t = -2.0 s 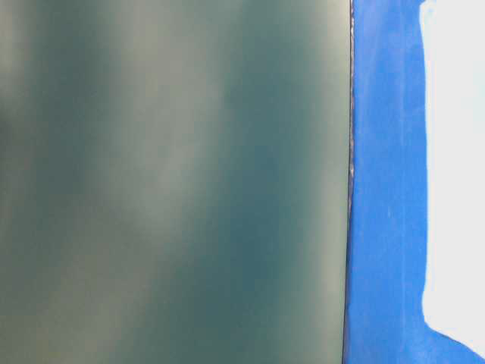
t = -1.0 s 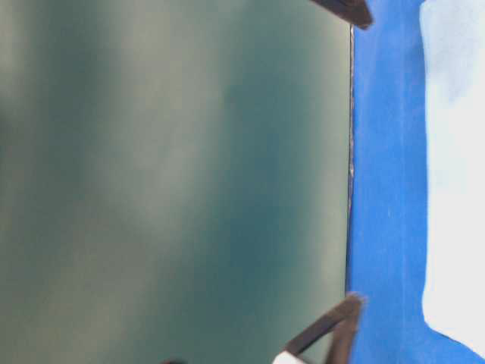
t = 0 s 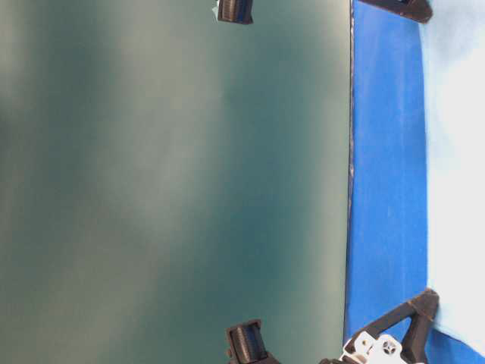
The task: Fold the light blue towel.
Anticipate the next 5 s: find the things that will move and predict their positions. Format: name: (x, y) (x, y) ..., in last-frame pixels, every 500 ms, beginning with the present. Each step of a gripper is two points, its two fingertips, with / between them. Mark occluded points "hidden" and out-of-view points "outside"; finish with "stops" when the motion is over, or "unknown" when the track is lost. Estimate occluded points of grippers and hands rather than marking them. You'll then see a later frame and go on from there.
light blue towel: (459, 174) (449, 174) (443, 173) (482, 17) hidden hidden hidden hidden hidden hidden hidden
left gripper: (430, 290)/(436, 294) (397, 291)/(405, 296) (411, 310)/(420, 317) outside outside outside outside outside outside outside outside
right gripper: (425, 21)/(431, 16) (389, 26)/(395, 20) (396, 7)/(402, 2) outside outside outside outside outside outside outside outside

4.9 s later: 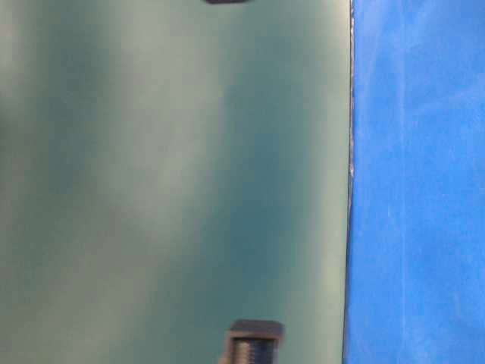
light blue towel: hidden (409, 184) (400, 185) (406, 134) (404, 84) (384, 28) hidden (433, 51) (449, 98) (449, 113) (450, 125)
left gripper: outside outside (321, 361)/(329, 361) (309, 173)/(323, 181) (320, 39)/(335, 44) outside outside outside (483, 117)/(483, 134) (482, 176)/(483, 219) (433, 248)/(445, 287)
right gripper: outside outside outside (268, 93)/(274, 87) (265, 102)/(271, 96) outside outside (333, 131)/(338, 125) (344, 164)/(349, 159) (345, 164)/(351, 159) (309, 128)/(316, 122)

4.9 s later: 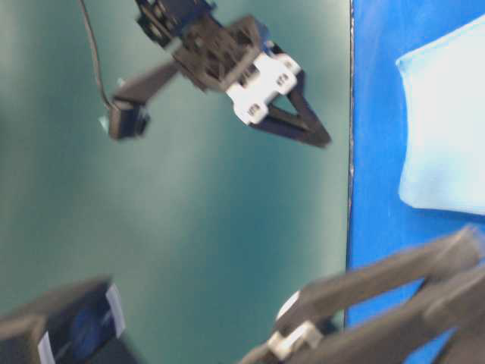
light blue towel: (450, 125) (450, 125) (450, 125) (450, 125) (450, 125) (451, 126) (452, 126) (439, 126) (441, 122) (446, 117) (460, 117)
left gripper: (473, 231)/(483, 277) (283, 312)/(299, 325) (266, 311)/(281, 322) (261, 293)/(272, 301) (307, 219)/(318, 224) (407, 193)/(416, 198) (420, 193)/(427, 198) (384, 193)/(391, 197) (391, 196)/(400, 202) (410, 201)/(421, 208) (444, 225)/(452, 236)
right gripper: (324, 146)/(330, 141) (250, 57)/(259, 50) outside outside (321, 38)/(327, 33) (406, 72)/(412, 66) (419, 77)/(424, 72) (393, 72)/(398, 67) (398, 56)/(404, 50) (411, 38)/(418, 31) (441, 20)/(447, 15)

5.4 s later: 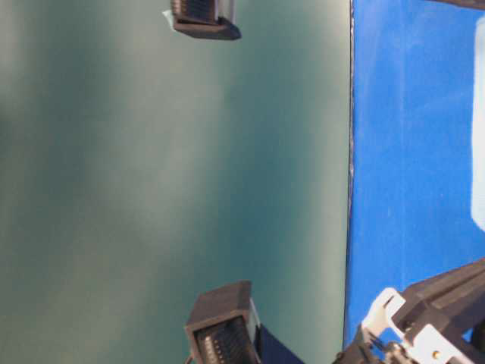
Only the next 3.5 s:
left gripper: (483, 262)/(483, 279) (483, 259)/(483, 302) (419, 264)/(456, 293) outside outside outside outside outside

